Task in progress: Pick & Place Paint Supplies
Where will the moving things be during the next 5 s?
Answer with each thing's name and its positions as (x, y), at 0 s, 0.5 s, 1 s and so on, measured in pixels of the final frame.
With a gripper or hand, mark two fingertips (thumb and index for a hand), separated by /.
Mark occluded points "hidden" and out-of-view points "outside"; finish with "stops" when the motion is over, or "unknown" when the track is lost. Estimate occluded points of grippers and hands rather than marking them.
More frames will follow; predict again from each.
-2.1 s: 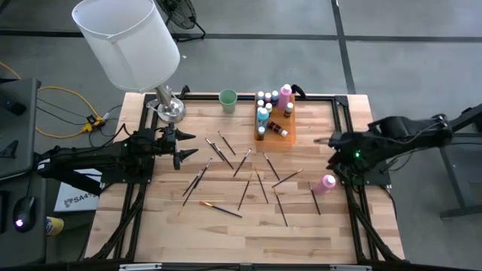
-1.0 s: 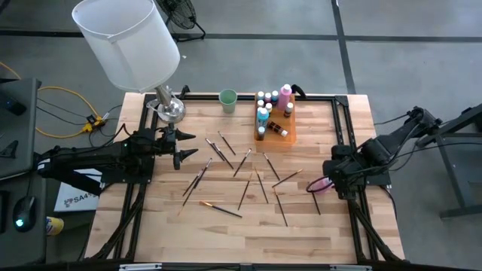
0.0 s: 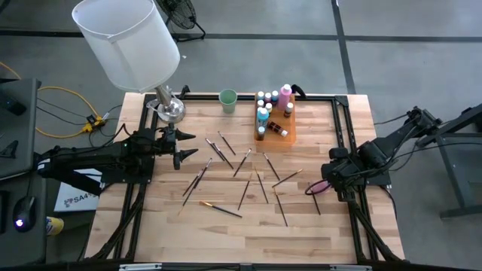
large pink paint bottle: (323, 185) (323, 185) (322, 186) (306, 153) (287, 120) (281, 115) (277, 113) stops
hand on the right: outside outside outside outside outside outside (282, 248)/(306, 257) (283, 248)/(306, 257) (295, 268)/(311, 269) outside outside
robot's right gripper: (331, 188)/(330, 178) (331, 186)/(330, 179) (329, 182)/(330, 177) (314, 151)/(315, 145) (292, 119)/(295, 114) (281, 108)/(285, 105) (277, 107)/(282, 104) (276, 106)/(283, 102) (282, 108)/(290, 104) (300, 133)/(307, 128) (312, 158)/(320, 154)

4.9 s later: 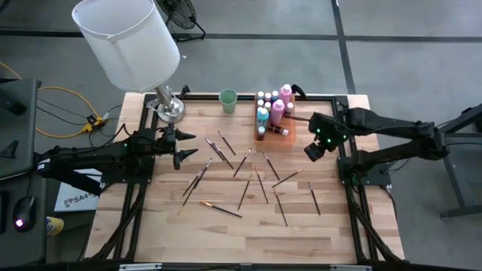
thin black paintbrush: (314, 198) (314, 198) (314, 198) (314, 198) (314, 198) (314, 198) (314, 198) (314, 198) (313, 196) (307, 189) (282, 165)
robot's right gripper: (310, 155)/(318, 150) (312, 169)/(321, 166) (307, 178)/(317, 176) (302, 182)/(312, 180) (304, 185)/(313, 183) (304, 184)/(310, 182) (306, 184)/(309, 183) (308, 185)/(308, 185) (306, 184)/(306, 184) (299, 174)/(299, 174) (280, 150)/(280, 150)

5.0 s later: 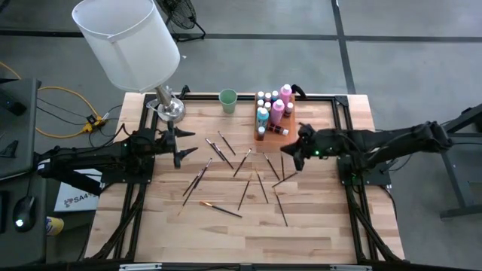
thin black paintbrush: (282, 165) (278, 142) (264, 138) (251, 135) (250, 134) (249, 133) hidden hidden hidden hidden hidden
robot's left gripper: (195, 133)/(197, 147) (195, 132)/(198, 145) (188, 116)/(192, 122) (220, 124)/(220, 135) (246, 124)/(245, 136) (253, 122)/(252, 133) (253, 130)/(253, 130) (251, 121)/(251, 121) (241, 98)/(242, 99) (231, 81)/(231, 81) (230, 83)/(233, 84)
robot's right gripper: (280, 150)/(280, 150) (278, 129)/(278, 129) (263, 124)/(263, 124) (249, 124)/(249, 124) (248, 124)/(248, 124) (248, 123)/(248, 123) (248, 123)/(248, 123) (252, 123)/(254, 118) (261, 115)/(267, 105) stops

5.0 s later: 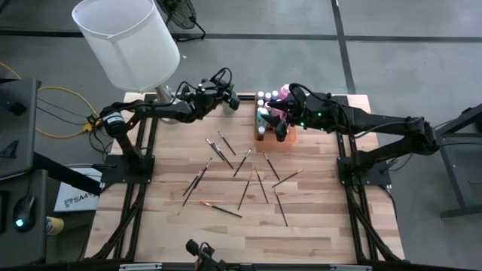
robot's left gripper: (230, 83)/(233, 84) (228, 80)/(236, 85) (228, 80)/(236, 86) (227, 82)/(235, 89) (228, 83)/(236, 90) (232, 83)/(239, 91) (234, 95)/(238, 103) (233, 98)/(237, 107) stops
robot's right gripper: (261, 115)/(267, 105) (261, 115)/(267, 105) (261, 115)/(267, 105) (261, 115)/(267, 105) (261, 115)/(267, 105) (273, 133)/(277, 123) (306, 159)/(306, 147) (304, 171)/(301, 160) (303, 175)/(300, 165) (303, 175)/(301, 168) (304, 173)/(303, 170)

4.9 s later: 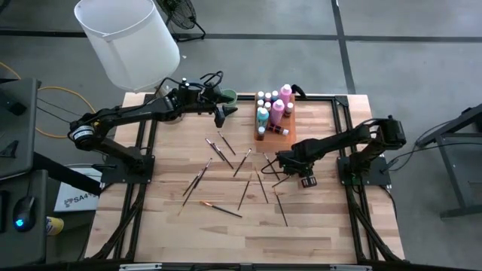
gold-tipped black paintbrush: (287, 178) (279, 168) (272, 160) (267, 159) (254, 141) (241, 133) (236, 128) (233, 134) (232, 139) (228, 135) (228, 134)
silver-tipped dark paintbrush: (271, 166) (261, 160) (255, 156) stops
robot's left gripper: (233, 99)/(237, 107) (233, 99)/(237, 107) (233, 99)/(237, 107) (236, 106)/(239, 113) (236, 121)/(237, 123) (237, 129)/(237, 130) (239, 127)/(239, 128) (239, 126)/(239, 128) (238, 124)/(239, 128) (236, 130)/(237, 133) (236, 131)/(236, 131)
robot's right gripper: (303, 173)/(303, 170) (304, 174)/(304, 173) (303, 168)/(303, 167) (299, 144)/(299, 144) (277, 122)/(277, 122) (256, 113)/(256, 113) (253, 114)/(253, 114) (253, 122)/(253, 122) (252, 126)/(252, 126) (250, 122)/(250, 122) (248, 124)/(248, 124)

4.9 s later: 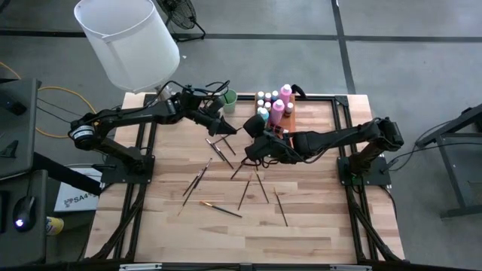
gold-tipped black paintbrush: (227, 135) (229, 127) (231, 114) (234, 90) hidden hidden hidden hidden hidden hidden hidden
robot's left gripper: (236, 131)/(236, 132) (237, 129)/(237, 129) (234, 108)/(234, 108) (235, 85)/(236, 85) (231, 81)/(232, 81) (228, 79)/(229, 79) (229, 83)/(229, 84) (226, 82)/(232, 84) (232, 80)/(237, 83) (231, 85)/(234, 90) (235, 94)/(237, 100)
robot's right gripper: (248, 124)/(248, 124) (248, 124)/(248, 124) (262, 133)/(267, 124) (264, 134)/(272, 125) (264, 134)/(271, 125) (264, 134)/(271, 125) (264, 134)/(271, 125) (264, 134)/(271, 125) (270, 159)/(277, 152) (278, 173)/(287, 169) (274, 188)/(282, 184)

